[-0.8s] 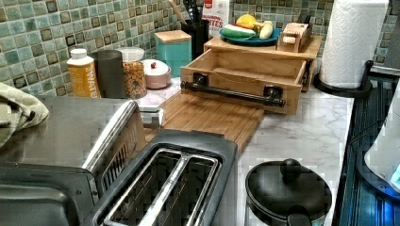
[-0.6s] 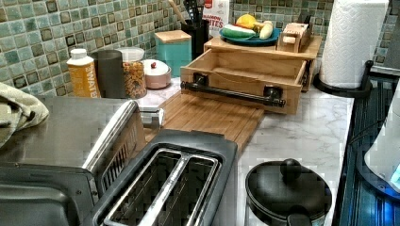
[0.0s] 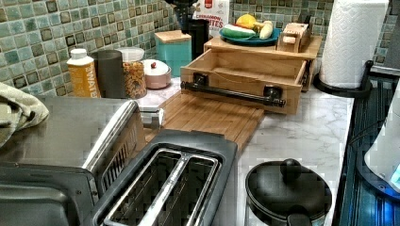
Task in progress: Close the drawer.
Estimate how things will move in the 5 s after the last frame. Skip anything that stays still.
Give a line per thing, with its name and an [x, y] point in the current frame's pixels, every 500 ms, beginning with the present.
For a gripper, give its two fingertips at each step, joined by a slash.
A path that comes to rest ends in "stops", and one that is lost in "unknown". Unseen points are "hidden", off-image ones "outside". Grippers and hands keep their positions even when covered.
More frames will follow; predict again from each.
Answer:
wooden drawer with black handle: [248, 78] [248, 78] [248, 78] [248, 78] [248, 78] [251, 73] [257, 64] [261, 58] stops
black robot gripper: [184, 32]/[187, 32] [180, 54]/[184, 54] [194, 80]/[198, 79] [208, 105]/[212, 104] [209, 103]/[212, 102] [211, 95]/[214, 94] [223, 83]/[226, 82] [232, 75]/[235, 74] stops

